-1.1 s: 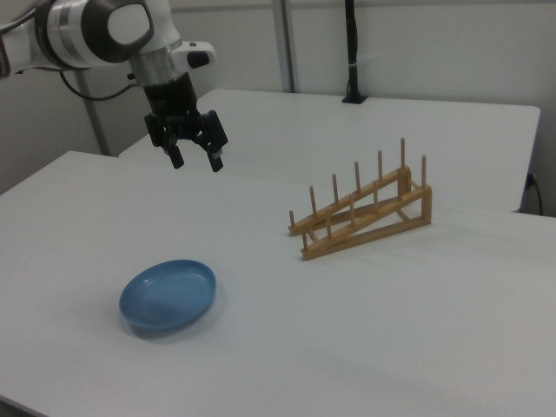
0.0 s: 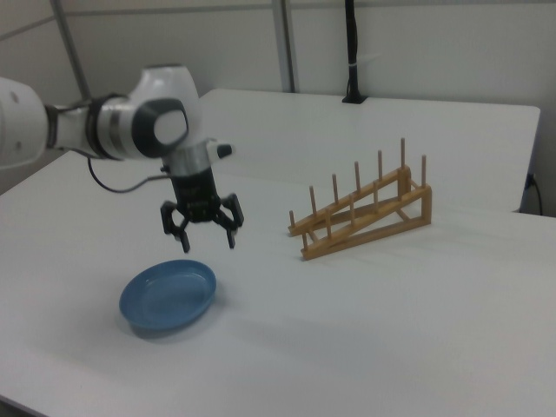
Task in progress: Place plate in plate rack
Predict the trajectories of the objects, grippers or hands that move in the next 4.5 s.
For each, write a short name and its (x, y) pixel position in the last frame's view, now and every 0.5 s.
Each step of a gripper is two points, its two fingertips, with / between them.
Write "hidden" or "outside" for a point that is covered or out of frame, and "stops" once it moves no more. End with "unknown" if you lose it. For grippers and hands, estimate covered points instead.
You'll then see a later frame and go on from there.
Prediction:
blue plate: (168, 295) (168, 295) (192, 259) (232, 199) (271, 172) (309, 166) (338, 162) (337, 169) (335, 177) (333, 186)
gripper: (230, 245)/(188, 250) (222, 283)/(205, 285) (224, 273)/(220, 273) (258, 198)/(256, 199) (320, 128)/(318, 128) (353, 129)/(352, 130) (362, 151)/(361, 152) (359, 156)/(357, 157) (348, 160)/(341, 164) (334, 142)/(306, 150)

